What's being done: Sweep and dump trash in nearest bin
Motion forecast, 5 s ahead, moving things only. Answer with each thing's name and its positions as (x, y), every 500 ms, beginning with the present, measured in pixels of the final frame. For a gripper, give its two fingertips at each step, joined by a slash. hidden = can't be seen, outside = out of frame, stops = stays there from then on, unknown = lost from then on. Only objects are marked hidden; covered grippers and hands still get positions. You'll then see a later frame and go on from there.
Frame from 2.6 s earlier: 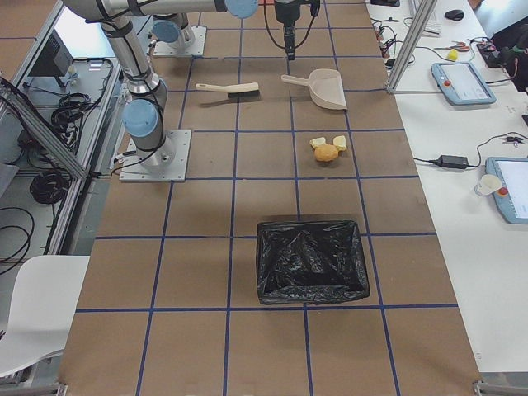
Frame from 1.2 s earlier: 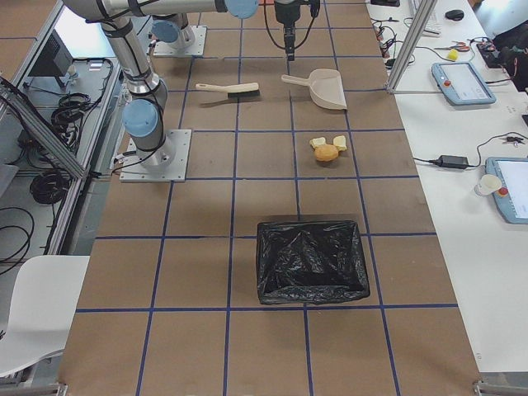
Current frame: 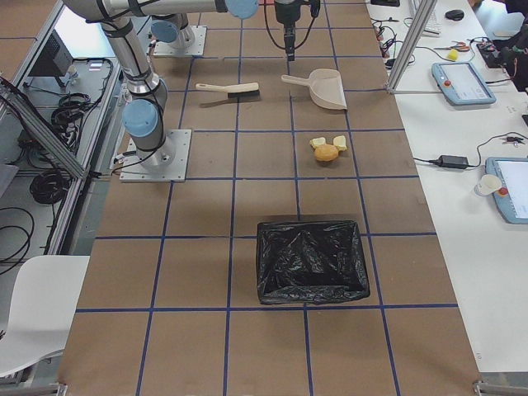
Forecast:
robot's left gripper: outside outside outside outside outside/(273, 8) (259, 9)/(259, 20) (240, 29)/(239, 40) (223, 46)/(222, 59) (223, 68)/(223, 82) (221, 73)/(220, 89) (220, 78)/(219, 93)

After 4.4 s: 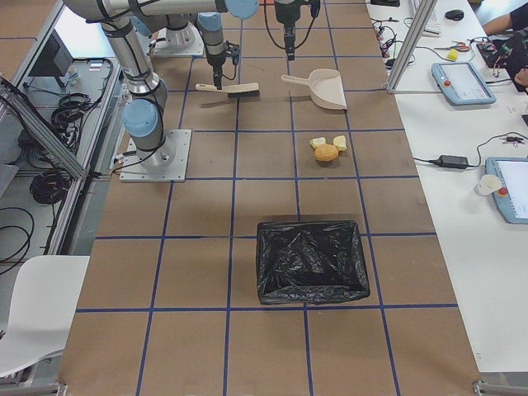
beige hand brush with black bristles: (232, 89) (232, 89) (232, 89) (232, 89) (232, 90) (232, 91) (233, 88) (234, 80) (236, 73) (245, 66) (255, 58)
robot's left gripper: (221, 73)/(221, 89) (220, 77)/(220, 92) (217, 80)/(216, 94) (214, 82)/(213, 95) (214, 83)/(213, 95) (214, 86)/(213, 95) (214, 87)/(214, 92) (213, 81)/(212, 85) (217, 69)/(216, 73) (225, 63)/(224, 67) (236, 54)/(235, 58)
robot's right gripper: (292, 43)/(291, 60) (292, 42)/(292, 60) (291, 43)/(291, 60) (291, 43)/(290, 60) (291, 42)/(290, 60) (291, 42)/(290, 60) (291, 42)/(290, 59) (291, 45)/(293, 62) (310, 65)/(314, 82) (325, 73)/(329, 88) (328, 74)/(333, 88)

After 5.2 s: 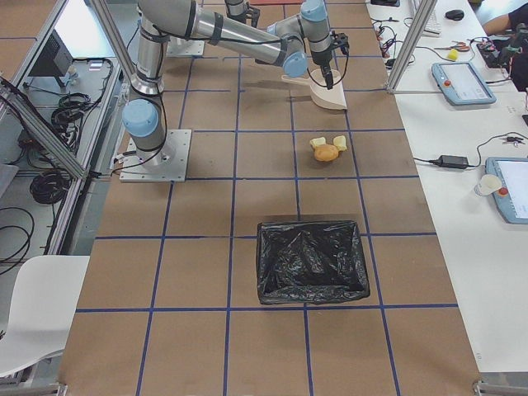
beige dustpan: (323, 88) (323, 88) (323, 88) (323, 88) (323, 88) (325, 86) (332, 86) (341, 101) (346, 122) (346, 149) (342, 160)
robot's left gripper: (242, 49)/(241, 53) (255, 41)/(254, 44) (256, 40)/(256, 44) (258, 41)/(257, 44) (259, 40)/(259, 43) (260, 39)/(259, 43) (260, 40)/(259, 43) (262, 38)/(261, 41) (263, 41)/(262, 44) (272, 53)/(271, 56) (279, 71)/(279, 74)
robot's right gripper: (324, 74)/(329, 88) (309, 73)/(312, 87) (301, 70)/(302, 84) (296, 74)/(298, 87) (295, 79)/(296, 87) (296, 81)/(296, 86) (303, 78)/(304, 83) (314, 87)/(316, 93) (316, 112)/(320, 119) (317, 154)/(325, 160) (337, 185)/(346, 188)

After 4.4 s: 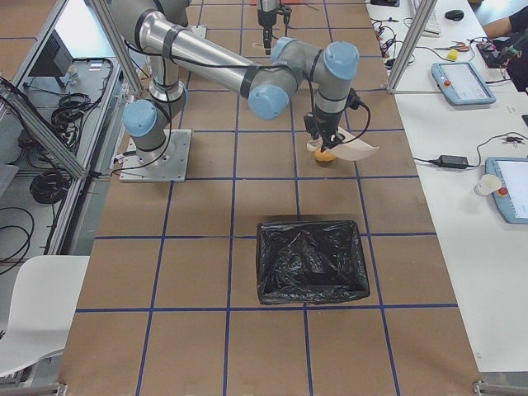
beige hand brush with black bristles: hidden hidden (308, 100) (308, 106) (307, 116) (307, 126) (309, 129) (311, 131) (312, 134) (313, 137) (313, 138)
beige dustpan: (346, 146) (343, 158) (339, 169) stops
robot's left gripper: (269, 51)/(269, 54) (277, 66)/(277, 70) (286, 87)/(286, 91) (289, 106)/(289, 110) (289, 119)/(289, 123) (289, 121)/(289, 125) (294, 123)/(294, 127) (294, 123)/(294, 128) (295, 124)/(295, 129) (296, 128)/(296, 132) (296, 128)/(296, 133)
robot's right gripper: (316, 143)/(323, 148) (333, 180)/(343, 184) (339, 199)/(348, 199) (336, 204)/(344, 204) (339, 198)/(348, 198) stops

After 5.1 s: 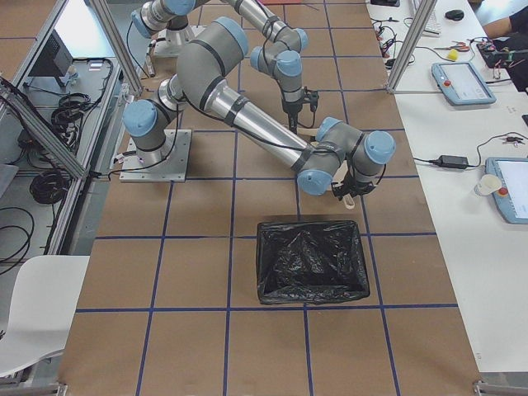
robot's left gripper: (296, 129)/(296, 133) (293, 135)/(293, 139) (292, 137)/(291, 142) (290, 140)/(290, 145) (288, 145)/(287, 149) (286, 147)/(286, 151) (285, 150)/(284, 154) (284, 149)/(283, 154) (283, 146)/(283, 151) stops

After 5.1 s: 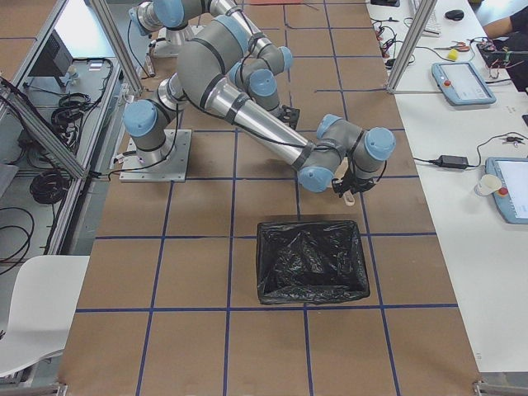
beige hand brush with black bristles: hidden hidden (310, 139) (312, 127) (322, 97) (331, 67) (313, 54) (296, 45) (282, 56) (276, 65) (272, 73)
beige dustpan: (340, 171) (340, 170) (340, 170) (342, 168) (346, 172) (349, 179) (333, 221) (319, 259) (313, 270) stops
orange bread roll: hidden hidden (337, 168) (337, 168) (337, 169) (337, 172) (321, 210) (306, 244) (291, 254) (292, 255) (298, 253)
pale yellow food chunk: hidden hidden hidden hidden hidden (327, 160) (313, 197) (299, 231) (283, 249) (282, 251) (286, 248)
pale yellow food chunk: (344, 163) (344, 163) (344, 163) (346, 164) (352, 166) (357, 171) (342, 214) (327, 252) (319, 263) hidden hidden
robot's left gripper: (283, 144)/(282, 149) (284, 141)/(282, 146) (284, 132)/(283, 137) (293, 121)/(292, 126) (306, 97)/(305, 101) (309, 61)/(309, 65) (292, 44)/(292, 48) (278, 40)/(277, 43) (265, 48)/(264, 51) (251, 67)/(251, 71) (251, 77)/(250, 80)
robot's right gripper: (340, 194)/(348, 194) (340, 194)/(348, 194) (340, 194)/(349, 194) (343, 193)/(351, 193) (339, 196)/(348, 197) (329, 214)/(339, 218) (302, 260)/(311, 266) (280, 288)/(289, 296) (284, 298)/(295, 304) (287, 297)/(299, 302) (297, 289)/(309, 294)

